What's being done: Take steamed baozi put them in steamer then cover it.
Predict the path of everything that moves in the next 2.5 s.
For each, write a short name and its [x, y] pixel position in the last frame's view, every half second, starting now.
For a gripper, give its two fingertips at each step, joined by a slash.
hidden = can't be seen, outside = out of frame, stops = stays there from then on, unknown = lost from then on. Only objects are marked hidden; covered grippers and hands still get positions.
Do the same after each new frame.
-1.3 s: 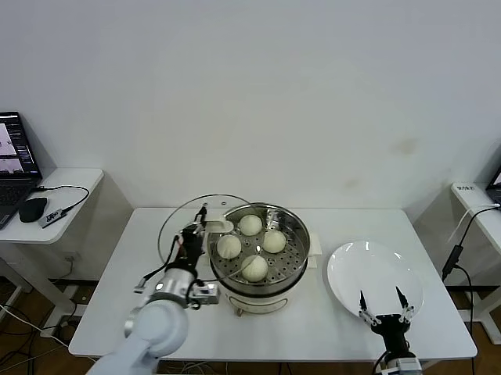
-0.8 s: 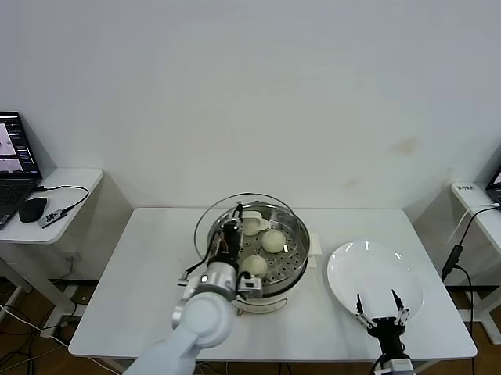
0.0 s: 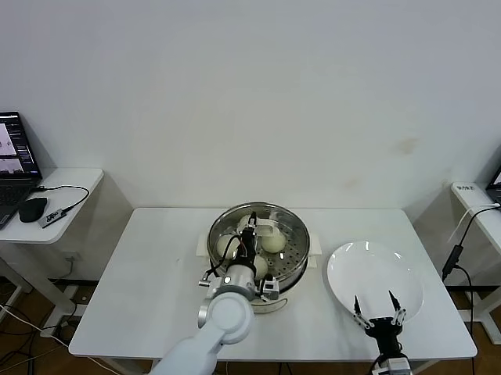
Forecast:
robot's left gripper: [256, 211]/[256, 214] [257, 214]/[257, 216] [251, 210]/[253, 223] [236, 214]/[248, 238] [164, 248]/[201, 263] [140, 286]/[178, 288]
robot's right gripper: [390, 290]/[357, 294] [388, 291]/[356, 295] [388, 293]/[356, 297] [392, 295]/[360, 299] [393, 295]/[360, 301] [389, 302]/[356, 308]

